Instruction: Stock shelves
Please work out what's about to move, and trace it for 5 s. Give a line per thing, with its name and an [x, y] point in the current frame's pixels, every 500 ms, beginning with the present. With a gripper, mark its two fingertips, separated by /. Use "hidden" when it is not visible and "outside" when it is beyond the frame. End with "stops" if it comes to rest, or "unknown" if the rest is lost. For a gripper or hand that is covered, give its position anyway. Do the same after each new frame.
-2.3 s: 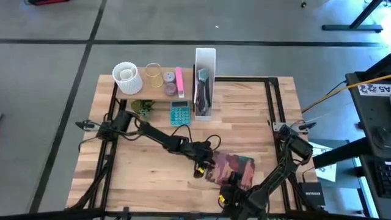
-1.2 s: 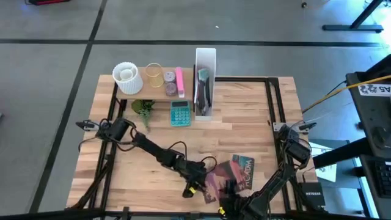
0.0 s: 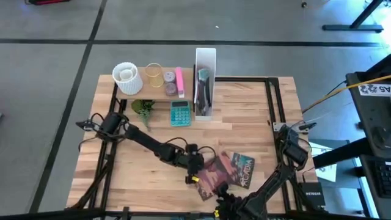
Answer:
pink magazine: [216, 177] [217, 180] [214, 176] [205, 170] [202, 111] [203, 75] [206, 66] [206, 67] [204, 73] [204, 84] [205, 95]
left gripper: [203, 169]/[202, 173] [205, 170]/[203, 174] [203, 170]/[198, 179] [177, 166]/[176, 173] [167, 168]/[168, 174] stops
right gripper: [216, 191]/[223, 188] [213, 190]/[224, 186] [214, 185]/[224, 182] [209, 177]/[215, 178] [204, 123]/[208, 123] [203, 86]/[206, 86] [205, 75]/[208, 75] [204, 74]/[207, 74] [202, 78]/[205, 78] [200, 84]/[204, 84] [199, 93]/[203, 93]

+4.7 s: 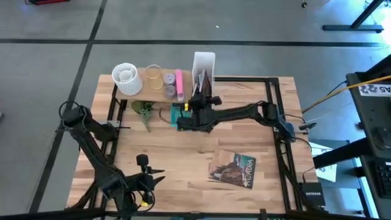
pink magazine: [204, 89] [206, 98] [205, 103] [206, 104] [208, 108] [215, 114] [225, 119] [229, 119] [232, 119] [235, 119] [229, 113]
white magazine holder: [202, 87] [205, 94] [206, 95] [207, 96] [210, 98] [218, 103] [229, 110] [231, 110] [234, 111] [236, 111] [229, 105]
right gripper: [200, 87]/[203, 87] [198, 96]/[202, 97] [196, 98]/[205, 101] [195, 101]/[206, 101] [195, 109]/[208, 106] [199, 117]/[212, 114] [203, 120]/[216, 120] [207, 115]/[217, 115] [210, 110]/[218, 109] [214, 106]/[219, 104] [225, 107]/[230, 105]

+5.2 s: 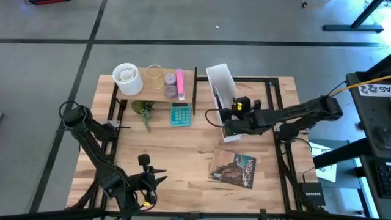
pink magazine: [224, 109] [217, 98] [212, 96] [208, 93] [204, 92] stops
Acadia magazine: [233, 169] [233, 169] [233, 169] [233, 169] [233, 169] [233, 169] [233, 169] [233, 169] [219, 171] [209, 172] [210, 173]
white magazine holder: [224, 102] [217, 92] [213, 89] [209, 86] [206, 84] stops
left gripper: [167, 170]/[167, 177] [167, 170]/[167, 177] [167, 170]/[168, 176] [168, 170]/[168, 176] [168, 169]/[169, 175] [168, 169]/[169, 175] [173, 163]/[174, 169] [193, 174]/[192, 180] [200, 171]/[198, 176] [205, 168]/[203, 172] [204, 171]/[202, 175]
right gripper: [231, 109]/[235, 108] [220, 97]/[225, 94] [214, 94]/[220, 90] [209, 92]/[215, 85] [206, 93]/[212, 84] [213, 109]/[220, 99] [211, 175]/[217, 167] [224, 174]/[232, 169] [215, 178]/[222, 174] [206, 186]/[215, 182] [210, 188]/[218, 182]

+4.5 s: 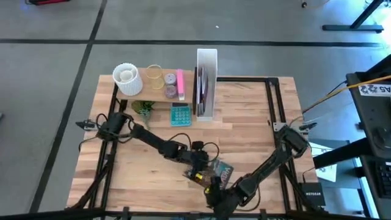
Acadia magazine: [209, 172] [210, 173] [212, 174] [213, 173] [211, 172] [208, 170] [206, 155] [208, 97] [210, 77] [204, 74] [203, 78]
left gripper: [205, 168]/[203, 172] [204, 171]/[202, 175] [204, 173]/[201, 176] [205, 172]/[203, 176] [199, 172]/[197, 176] [183, 167]/[182, 173] [169, 164]/[169, 170] [163, 166]/[164, 172] stops
right gripper: [206, 186]/[215, 182] [210, 188]/[218, 182] [212, 188]/[219, 181] [211, 183]/[217, 178] [209, 179]/[214, 176] [209, 178]/[214, 176] [210, 165]/[215, 163] [214, 111]/[218, 110] [212, 87]/[216, 87] [205, 81]/[208, 80] [201, 79]/[205, 78]

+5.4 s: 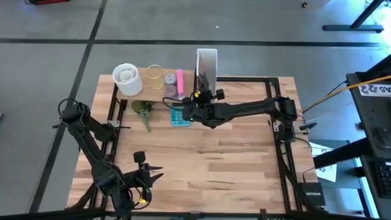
Acadia magazine: [205, 85] [206, 92] stops
teal calculator: [180, 113] [180, 113] [180, 113] [180, 113] [180, 113] [180, 113] [181, 114] [179, 131] [177, 153] [175, 164] [175, 163]
left gripper: [162, 167]/[164, 174] [162, 167]/[164, 173] [163, 167]/[164, 173] [165, 164]/[166, 170] [169, 154]/[172, 159] [174, 136]/[180, 139] [178, 115]/[188, 116] [177, 127]/[187, 129] [174, 147]/[185, 151] [160, 172]/[165, 178] [158, 171]/[163, 180]
right gripper: [200, 80]/[204, 79] [197, 88]/[208, 87] [196, 120]/[207, 115] [196, 171]/[201, 162] [195, 176]/[199, 168] [197, 181]/[201, 173] [199, 185]/[203, 177] [199, 187]/[203, 178] [199, 187]/[203, 178] [191, 177]/[195, 169] [181, 154]/[190, 154]

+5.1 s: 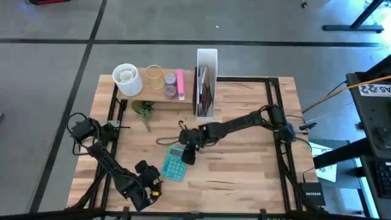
teal calculator: [175, 163] [175, 166] [181, 166] [234, 189] [246, 183] [258, 178] [264, 175] [262, 175] stops
left gripper: [158, 171]/[163, 181] [159, 169]/[165, 179] [159, 168]/[166, 177] [159, 169]/[165, 179] [160, 169]/[165, 179] [160, 169]/[165, 179] [161, 169]/[166, 178] [161, 169]/[166, 178] [163, 163]/[168, 173] [170, 137]/[176, 145] [178, 110]/[183, 117]
right gripper: [179, 150]/[190, 151] [182, 150]/[192, 155] [184, 156]/[190, 159] [231, 177]/[236, 177] [243, 173]/[248, 172] [254, 168]/[260, 168] [254, 165]/[261, 162] [237, 163]/[244, 153] [221, 162]/[229, 147] [212, 170]/[219, 155] [202, 177]/[210, 163]

